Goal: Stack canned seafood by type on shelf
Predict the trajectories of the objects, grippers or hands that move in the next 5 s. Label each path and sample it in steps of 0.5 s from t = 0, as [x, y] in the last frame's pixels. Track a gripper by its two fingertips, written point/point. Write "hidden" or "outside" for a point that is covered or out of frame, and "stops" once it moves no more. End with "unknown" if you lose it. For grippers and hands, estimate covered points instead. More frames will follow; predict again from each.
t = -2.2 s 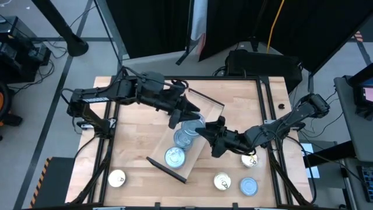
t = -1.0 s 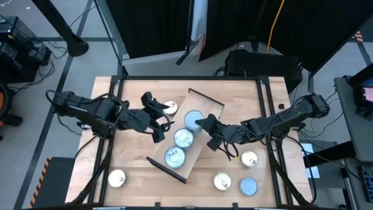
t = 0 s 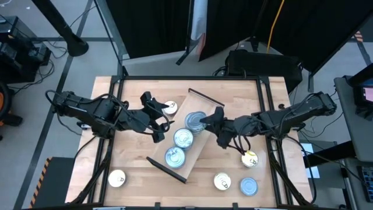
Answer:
blue-lidded seafood can: [249, 186] [249, 186] [249, 186] [249, 186] [249, 186] hidden hidden hidden hidden hidden [258, 183]
robot's left gripper: [169, 106]/[174, 120] [169, 106]/[174, 120] [170, 108]/[174, 123] [171, 111]/[176, 125] [167, 116]/[171, 131] [162, 132]/[166, 147] [160, 142]/[164, 158] [158, 145]/[162, 161] stops
robot's right gripper: [202, 127]/[200, 121] [202, 128]/[199, 120] [202, 129]/[198, 121] [201, 125]/[198, 116] [214, 134]/[213, 122] [234, 178]/[233, 167] [242, 187]/[241, 182] [242, 182]/[242, 182] [240, 180]/[240, 180] [234, 176]/[234, 176] [245, 180]/[245, 180]

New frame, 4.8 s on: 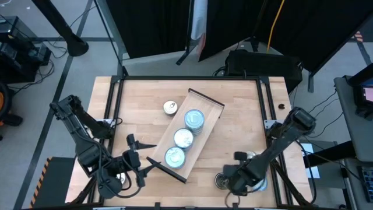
robot's right gripper: [236, 175]/[236, 175] [250, 181]/[250, 181] [251, 181]/[251, 181] [249, 183]/[249, 183] [251, 180]/[251, 180] [258, 178]/[258, 178] [260, 179]/[260, 179] [258, 181]/[258, 181] [251, 183]/[251, 183] [255, 179]/[255, 179] [260, 183]/[260, 183]

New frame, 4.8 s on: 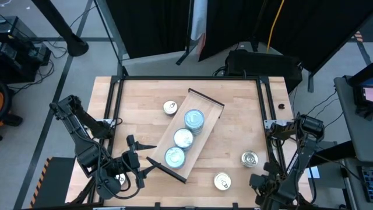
robot's right gripper: [262, 182]/[262, 182] [259, 184]/[259, 184] [251, 183]/[251, 183] [247, 178]/[247, 178] [259, 182]/[259, 182] [259, 184]/[259, 184] [252, 185]/[252, 185] [246, 177]/[246, 177] [265, 182]/[269, 180] [259, 190]/[273, 185] [258, 193]/[270, 188]

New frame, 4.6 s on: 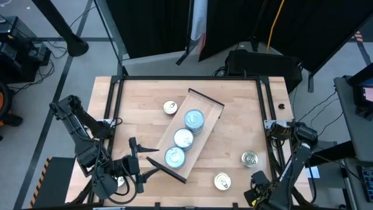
blue-lidded seafood can: hidden hidden hidden hidden [236, 121] [216, 104] [183, 115] [189, 112] [193, 111] [190, 115] [191, 114]
robot's left gripper: [160, 150]/[163, 167] [160, 152]/[162, 169] [160, 152]/[162, 169] [160, 152]/[162, 169] [159, 139]/[164, 155] [153, 127]/[162, 141] [151, 131]/[160, 145] [151, 132]/[159, 147] [151, 131]/[160, 145] stops
robot's right gripper: [259, 191]/[273, 185] [258, 193]/[270, 187] [258, 187]/[263, 184] [248, 186]/[252, 182] [233, 123]/[237, 118] [215, 102]/[220, 100] [183, 116]/[186, 111] [188, 107]/[190, 102] [189, 113]/[190, 109] [187, 114]/[189, 110] [189, 114]/[193, 109]

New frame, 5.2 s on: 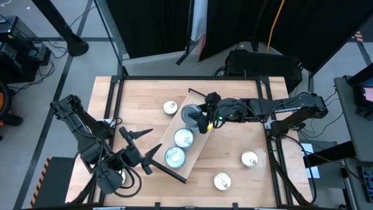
blue-lidded seafood can: [191, 114] [181, 111] [171, 107] [167, 103] [166, 101] [166, 101] [166, 101] [166, 101] [166, 101] [167, 100] [160, 98]
robot's left gripper: [153, 129]/[162, 143] [155, 129]/[163, 144] [143, 90]/[151, 99] [145, 92]/[149, 96] [148, 89]/[153, 97] [154, 91]/[160, 97] [153, 91]/[161, 96] [157, 95]/[166, 99] [159, 97]/[168, 101] [161, 100]/[168, 103] [156, 100]/[161, 103]
robot's right gripper: [189, 114]/[193, 108] [190, 115]/[198, 104] [203, 119]/[209, 105] [210, 135]/[215, 120] [215, 148]/[219, 132] [215, 155]/[220, 138] [215, 152]/[220, 135] [214, 150]/[221, 135] [213, 146]/[220, 131] stops

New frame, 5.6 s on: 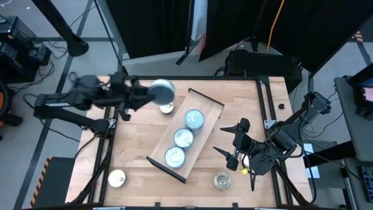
blue-lidded seafood can: [161, 92] [181, 107] [193, 116] [196, 114] [195, 114] stops
robot's left gripper: [158, 92]/[157, 98] [191, 111]/[191, 115] [187, 112]/[188, 116] [189, 113]/[190, 116] [189, 112]/[190, 117] [188, 113]/[189, 118] [188, 112]/[189, 119] [187, 109]/[188, 116] [190, 105]/[191, 113] [191, 99]/[193, 108] [164, 106]/[165, 114]
robot's right gripper: [214, 147]/[220, 129] [219, 151]/[224, 133] [221, 153]/[225, 135] [220, 154]/[225, 135] [220, 154]/[225, 135] [220, 154]/[225, 135] [220, 154]/[225, 135] [220, 154]/[225, 135] [220, 154]/[225, 135] [220, 153]/[225, 134] [229, 157]/[235, 142]

